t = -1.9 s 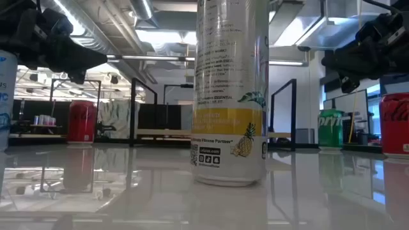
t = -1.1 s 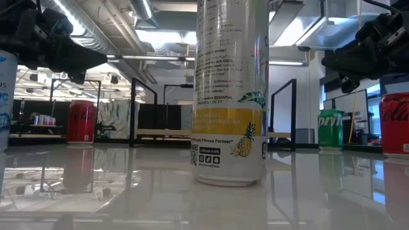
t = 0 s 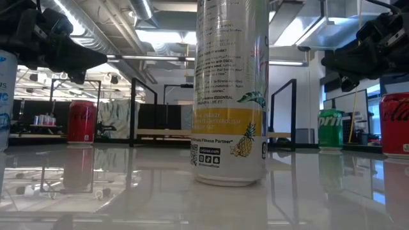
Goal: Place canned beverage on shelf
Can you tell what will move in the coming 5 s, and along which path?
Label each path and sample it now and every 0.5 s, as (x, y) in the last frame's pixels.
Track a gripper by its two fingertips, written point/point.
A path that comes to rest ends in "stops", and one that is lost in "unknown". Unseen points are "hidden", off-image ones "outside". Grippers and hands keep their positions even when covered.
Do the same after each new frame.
robot's left gripper: (106, 59)/(106, 59) (109, 41)/(109, 40) (108, 17)/(108, 17) (118, 31)/(118, 31) (116, 22)/(116, 22) (116, 25)/(116, 24) (117, 26)/(117, 25) stops
robot's right gripper: (321, 63)/(321, 63) (320, 63)/(320, 63) (313, 49)/(313, 49) (275, 32)/(275, 32) (232, 11)/(232, 15) (225, 17)/(223, 37) (218, 40)/(217, 55) (217, 63)/(216, 75) (219, 74)/(217, 85) (220, 76)/(219, 83) (232, 35)/(233, 41)

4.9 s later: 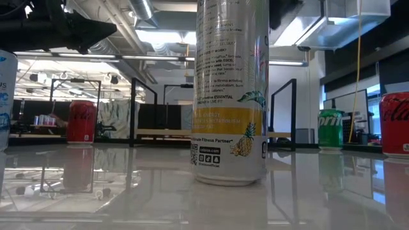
robot's left gripper: (117, 28)/(117, 28) (117, 28)/(117, 28) (117, 28)/(117, 28) (117, 28)/(117, 28) (117, 27)/(117, 27) (117, 28)/(117, 27) (117, 28)/(117, 27) (117, 27)/(117, 27) (117, 27)/(117, 27) (112, 15)/(112, 14) outside
robot's right gripper: (232, 41)/(232, 48) (239, 44)/(243, 48) (247, 64)/(252, 67) (248, 81)/(254, 83) (249, 92)/(255, 93) (249, 91)/(254, 94) (249, 91)/(256, 94) (246, 63)/(250, 68) (239, 18)/(233, 34) outside/(227, 6) outside

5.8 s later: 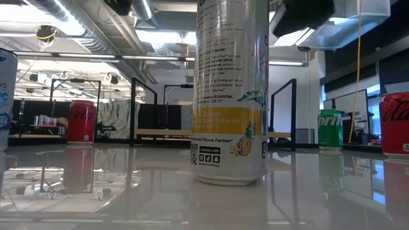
white Celsius Tropical Vibe can: (231, 79) (231, 79) (216, 81) (208, 81) (198, 80) (193, 77) (198, 76) (206, 76) stops
robot's left gripper: outside outside outside (188, 13)/(188, 10) (180, 80)/(179, 79) (161, 81)/(161, 80) (175, 86)/(174, 85) (153, 57)/(153, 56) (100, 17)/(99, 15) stops
robot's right gripper: outside/(278, 32) (304, 36)/(285, 63) (249, 34)/(257, 53) (232, 70)/(247, 75) (212, 75)/(225, 84) (228, 62)/(238, 81) (239, 56)/(242, 86) outside/(255, 53) outside outside outside/(204, 8)

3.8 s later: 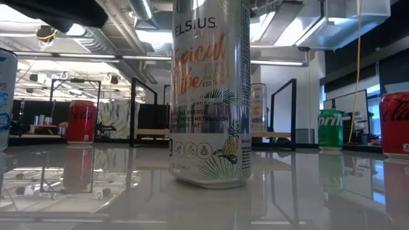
white Celsius Tropical Vibe can: (211, 75) (210, 76) (209, 76) (215, 67) (229, 46) (244, 25) (266, 15) (252, 25) (245, 74) (240, 86) (243, 85)
robot's left gripper: (106, 20)/(104, 18) (100, 17)/(98, 15) (100, 16)/(99, 15) (100, 16)/(99, 15) (101, 17)/(100, 15) (100, 16)/(99, 14) (99, 16)/(97, 14) (93, 16)/(91, 15) (133, 54)/(125, 45) (149, 65)/(141, 55) (149, 65)/(140, 55)
robot's right gripper: outside outside outside/(203, 4) outside/(203, 23) outside/(200, 17) outside outside outside/(241, 1) (242, 10)/(233, 41) (239, 6)/(228, 38) (241, 11)/(229, 40)

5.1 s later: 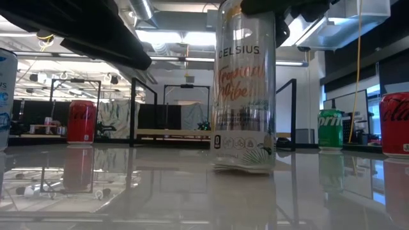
robot's left gripper: (149, 65)/(140, 55) (150, 63)/(141, 53) (166, 69)/(163, 61) (194, 118)/(196, 119) (214, 131)/(214, 130) (196, 105)/(192, 100) (108, 24)/(86, 10) stops
robot's right gripper: (243, 9)/(229, 40) outside/(233, 26) outside/(310, 36) (289, 73)/(285, 89) (271, 85)/(274, 93) (297, 44)/(292, 67) outside/(279, 18) outside/(242, 27) (209, 9)/(234, 37) outside/(225, 8) outside

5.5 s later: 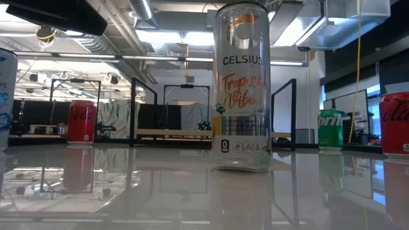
white Celsius Tropical Vibe can: (242, 88) (242, 88) (242, 88) (246, 87) (255, 79) (272, 43) (260, 52) (259, 85) (262, 98) (263, 104) (263, 104)
robot's left gripper: (103, 27)/(78, 12) (104, 28)/(80, 13) (104, 30)/(80, 15) (110, 33)/(89, 19) (111, 32)/(89, 20) (119, 52)/(90, 46) (169, 62)/(151, 59) (194, 81)/(184, 81) (198, 78)/(192, 76) stops
robot's right gripper: outside outside/(247, 14) (224, 15)/(244, 38) (218, 30)/(237, 46) (237, 7)/(246, 20) (256, 15)/(264, 17) (249, 31)/(253, 34) (251, 63)/(254, 66) (253, 76)/(257, 78) (256, 84)/(259, 85) (254, 83)/(260, 86)

